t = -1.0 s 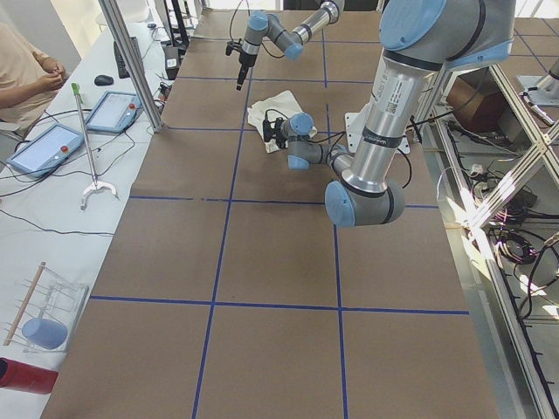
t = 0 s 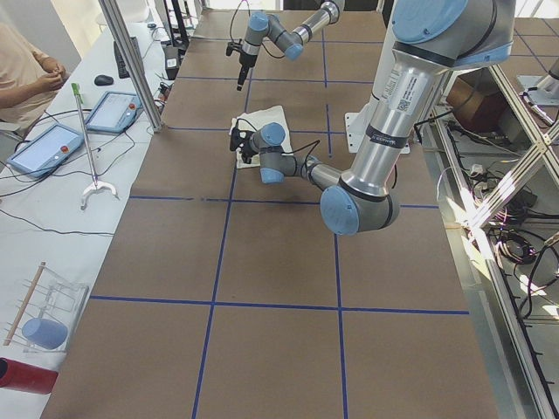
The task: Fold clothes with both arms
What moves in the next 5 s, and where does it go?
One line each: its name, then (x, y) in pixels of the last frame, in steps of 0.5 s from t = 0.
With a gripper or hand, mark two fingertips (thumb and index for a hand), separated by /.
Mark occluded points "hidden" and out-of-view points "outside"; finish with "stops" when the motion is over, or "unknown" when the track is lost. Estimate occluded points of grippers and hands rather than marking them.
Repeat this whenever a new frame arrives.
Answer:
robot's left gripper: (241, 152)/(241, 152) (238, 153)/(240, 141) (257, 143)/(257, 123) (278, 141)/(278, 121) (281, 153)/(280, 133) (281, 158)/(280, 138) (270, 163)/(272, 143) (250, 186)/(257, 165) (232, 222)/(246, 202) (199, 256)/(221, 237) (196, 289)/(218, 266)
robot's right gripper: (239, 91)/(242, 82) (239, 90)/(242, 82) (239, 90)/(242, 82) (239, 90)/(242, 82) (240, 91)/(243, 82) (240, 91)/(243, 82) (240, 91)/(244, 82) (243, 74)/(245, 66) (257, 39)/(255, 30) (270, 11)/(267, 2) (285, 2)/outside

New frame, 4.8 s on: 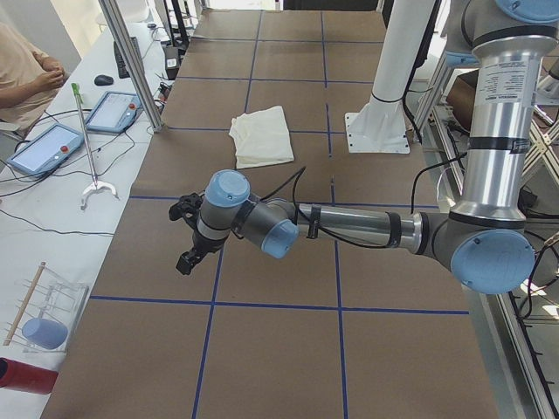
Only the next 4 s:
human hand on the left: (59, 72)/(65, 76) (58, 76)/(65, 79) (58, 80)/(65, 83) outside outside outside (24, 37)/(20, 25) (28, 43)/(22, 36) (33, 51)/(25, 48)
robot's left gripper: (188, 272)/(212, 253) (215, 301)/(231, 273) (235, 307)/(246, 276) (238, 308)/(249, 277) (238, 310)/(249, 279) (238, 310)/(249, 279) (239, 311)/(250, 280) (244, 315)/(254, 284) (245, 316)/(255, 284)

